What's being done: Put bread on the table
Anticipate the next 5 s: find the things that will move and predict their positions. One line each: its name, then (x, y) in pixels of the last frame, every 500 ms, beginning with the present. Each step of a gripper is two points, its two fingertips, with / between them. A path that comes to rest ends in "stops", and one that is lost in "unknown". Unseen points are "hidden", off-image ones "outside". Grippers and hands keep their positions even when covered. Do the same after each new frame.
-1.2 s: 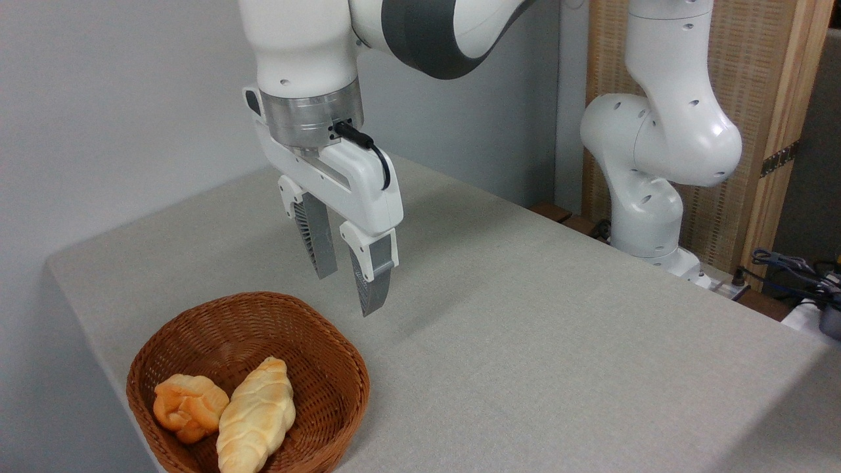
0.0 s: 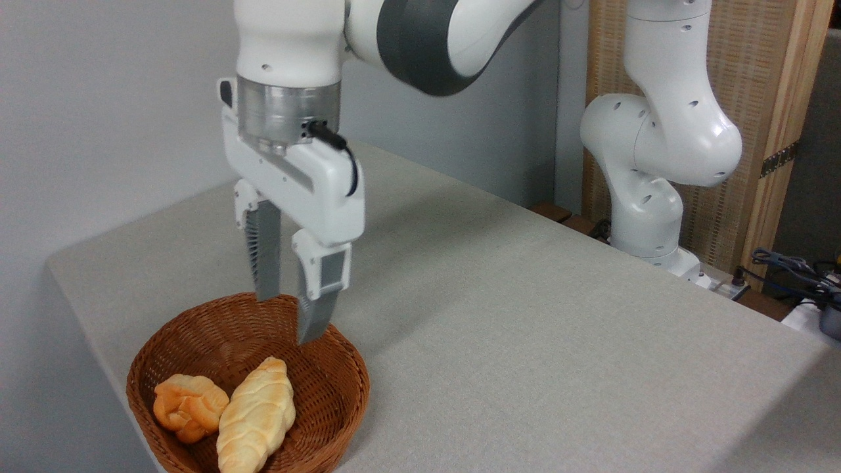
round orange bread roll: (191, 407) (191, 407) (191, 407) (191, 407) (191, 407) (191, 405) (190, 404) (208, 378) (279, 323) (352, 289) (409, 273)
long pale bread loaf: (256, 418) (256, 418) (256, 418) (256, 418) (256, 418) (256, 418) (256, 418) (266, 408) (293, 400) (306, 399) (306, 399)
robot gripper: (267, 297)/(310, 340) (253, 327)/(272, 372) (238, 356)/(238, 402) (209, 379)/(207, 423) (198, 388)/(196, 419) (196, 392)/(194, 413) (195, 390)/(192, 408) (212, 364)/(212, 379) (279, 308)/(288, 322) (347, 275)/(363, 287) (401, 261)/(419, 272)

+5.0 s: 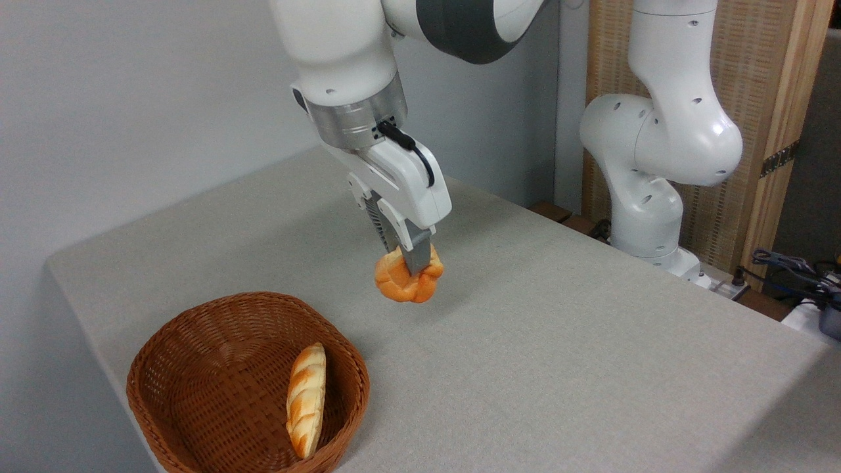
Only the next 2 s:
robot gripper: (401, 261)/(419, 272) (406, 263)/(422, 272) (375, 263)/(399, 285) (343, 264)/(376, 297) (325, 264)/(363, 305)

